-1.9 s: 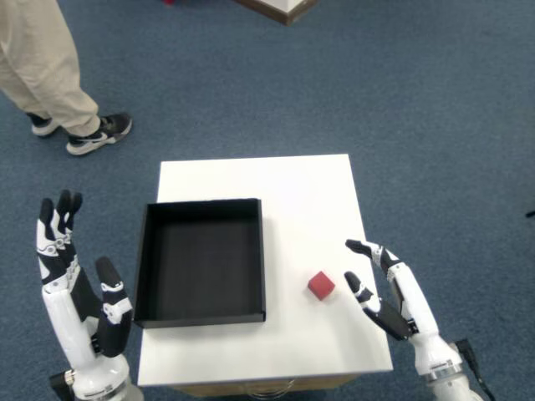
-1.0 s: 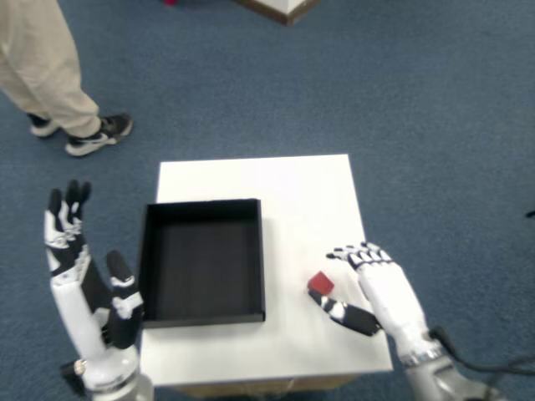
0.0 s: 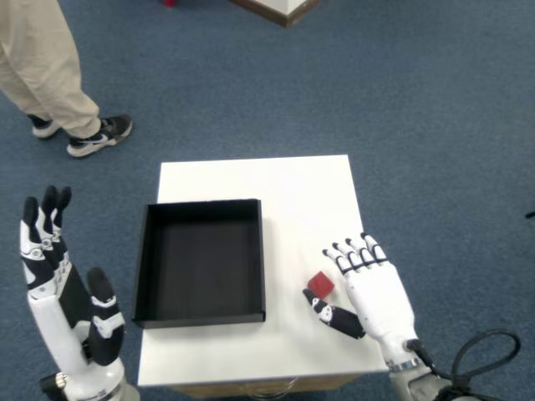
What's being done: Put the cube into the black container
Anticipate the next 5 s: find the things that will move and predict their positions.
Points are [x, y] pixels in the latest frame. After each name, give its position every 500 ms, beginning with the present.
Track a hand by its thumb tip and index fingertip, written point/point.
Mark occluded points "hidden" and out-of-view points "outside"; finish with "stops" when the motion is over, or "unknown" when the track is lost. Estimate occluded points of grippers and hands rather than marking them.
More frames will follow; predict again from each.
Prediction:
red cube: [321, 286] [321, 286] [321, 286] [321, 286] [321, 286] [321, 286] [321, 286] [324, 294] [329, 293] [333, 290] [335, 289]
left robot hand: [94, 271]/[31, 200] [84, 272]/[21, 202] [91, 272]/[27, 201] [94, 267]/[32, 195] [94, 263]/[29, 190] [102, 262]/[39, 188] [102, 261]/[40, 186] [103, 262]/[41, 188] [104, 269]/[42, 194] [106, 270]/[45, 193] [111, 269]/[51, 190]
right robot hand: [305, 291]/[324, 251] [318, 288]/[337, 255] [319, 295]/[339, 263] [316, 297]/[336, 268] [312, 298]/[333, 270] [306, 298]/[327, 271] [303, 298]/[323, 272] [308, 297]/[327, 275] [317, 295]/[336, 278] [322, 292]/[342, 277] [324, 292]/[344, 277]

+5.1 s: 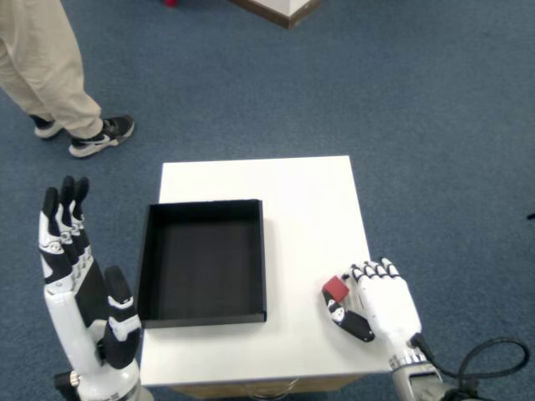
red cube: [335, 289] [337, 288] [340, 287] [339, 290] [339, 291] [334, 279] [328, 269] [293, 237] [262, 216] [247, 214] [230, 221]
left robot hand: [112, 269]/[52, 190] [111, 271]/[50, 192] [110, 274]/[49, 194] [110, 275]/[50, 196] [110, 274]/[51, 196] [106, 272]/[48, 195] [105, 269]/[47, 192] [87, 254]/[23, 177] [96, 241]/[32, 165] [130, 256]/[72, 178] [145, 266]/[92, 187]
right robot hand: [324, 292]/[344, 277] [330, 295]/[347, 278] [335, 298]/[350, 279] [338, 302]/[344, 280] [342, 303]/[340, 279] [338, 292]/[335, 267] [331, 283]/[329, 258] [298, 252]/[296, 226] [271, 231]/[264, 202] [257, 230]/[247, 200] [240, 235]/[228, 208]

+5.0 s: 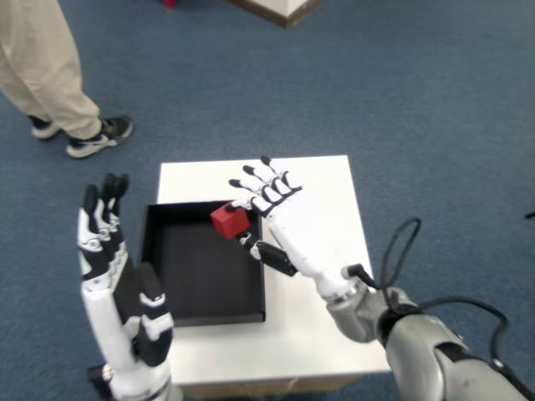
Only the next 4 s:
red cube: [230, 221] [205, 244] [188, 268] [176, 290] [168, 298] [162, 303] [157, 307] stops
left robot hand: [145, 266]/[92, 187] [163, 275]/[116, 196] [167, 282]/[125, 203] [163, 287]/[123, 209] [133, 284]/[88, 208] [96, 278]/[45, 204] [65, 271]/[10, 201] [58, 262]/[5, 198] [55, 256]/[3, 194]
right robot hand: [240, 235]/[228, 208] [216, 256]/[202, 232] [201, 267]/[193, 240] [191, 273]/[194, 236] [251, 249]/[249, 214] [329, 218]/[317, 188] [394, 195]/[375, 169] [408, 203]/[392, 175] [413, 205]/[398, 178]

